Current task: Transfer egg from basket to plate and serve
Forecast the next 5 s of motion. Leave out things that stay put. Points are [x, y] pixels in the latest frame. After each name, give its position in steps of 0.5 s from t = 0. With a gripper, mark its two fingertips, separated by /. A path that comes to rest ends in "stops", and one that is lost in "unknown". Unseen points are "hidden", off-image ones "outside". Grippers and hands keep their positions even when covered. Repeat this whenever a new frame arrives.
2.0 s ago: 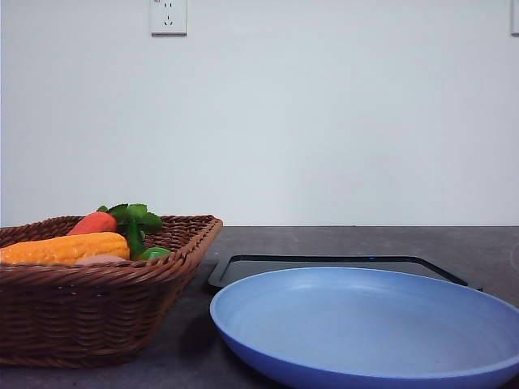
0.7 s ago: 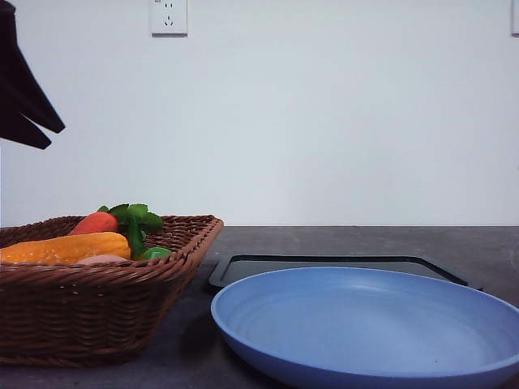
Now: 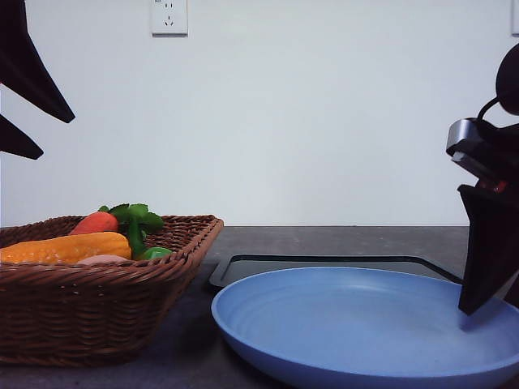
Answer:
blue plate: [368, 328] [379, 337] [422, 256] [427, 241] [423, 241] [402, 241] [390, 243] [384, 247] [390, 281] [375, 269] [349, 258]
brown egg: [102, 279] [102, 279] [102, 279] [102, 279] [123, 250] [226, 106] [285, 102] [316, 192] [341, 249] [382, 258] [384, 254]
robot's left gripper: [51, 149]/[72, 124] [50, 153]/[79, 118] [73, 224]/[107, 199] [93, 296]/[126, 289] [100, 300]/[114, 297] [187, 139]/[200, 128] [320, 139]/[337, 132] [326, 223]/[348, 224] [314, 212]/[348, 213] outside outside
robot's right gripper: [461, 307]/[477, 316] [471, 306]/[471, 306] outside outside outside [517, 209]/[517, 209] [497, 226]/[497, 226] [497, 227]/[497, 227] [498, 235]/[498, 235] [472, 259]/[472, 259] [409, 262]/[409, 262]

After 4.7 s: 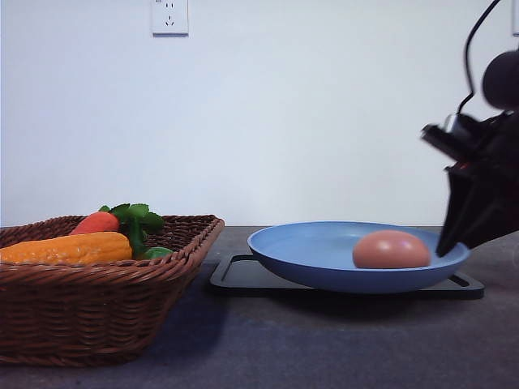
blue plate: [358, 257] [343, 259] [337, 259] stops
brown egg: [391, 254] [379, 254] [378, 255] [387, 255] [396, 253] stops
robot's left gripper: outside outside outside outside outside [8, 65]/[8, 65] outside outside outside outside outside
robot's right gripper: [439, 251]/[439, 251] [402, 256]/[402, 256] [401, 255]/[420, 266] [417, 179]/[427, 186] [421, 79]/[421, 79] [426, 46]/[426, 46] [442, 105]/[442, 105] stops

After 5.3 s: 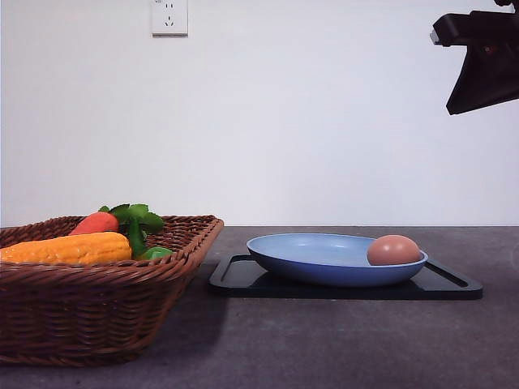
robot's right gripper: [442, 103]/[442, 103] [502, 29]/[502, 29] outside outside stops

